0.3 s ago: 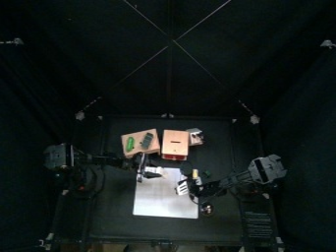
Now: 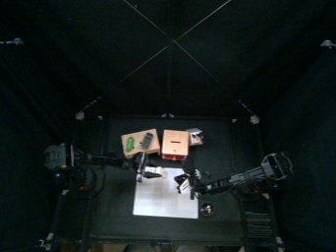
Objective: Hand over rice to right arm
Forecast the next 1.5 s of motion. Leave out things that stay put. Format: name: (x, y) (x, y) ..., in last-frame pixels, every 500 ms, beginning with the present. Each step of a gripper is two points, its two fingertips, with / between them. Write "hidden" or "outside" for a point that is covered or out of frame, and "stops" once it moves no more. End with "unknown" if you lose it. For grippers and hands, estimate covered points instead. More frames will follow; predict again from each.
left gripper: (162, 176)/(165, 178) (161, 180)/(164, 175) (162, 184)/(164, 176) (162, 184)/(165, 176)
right gripper: (176, 188)/(174, 178) (169, 183)/(173, 173) (162, 186)/(168, 174) (161, 186)/(166, 176)

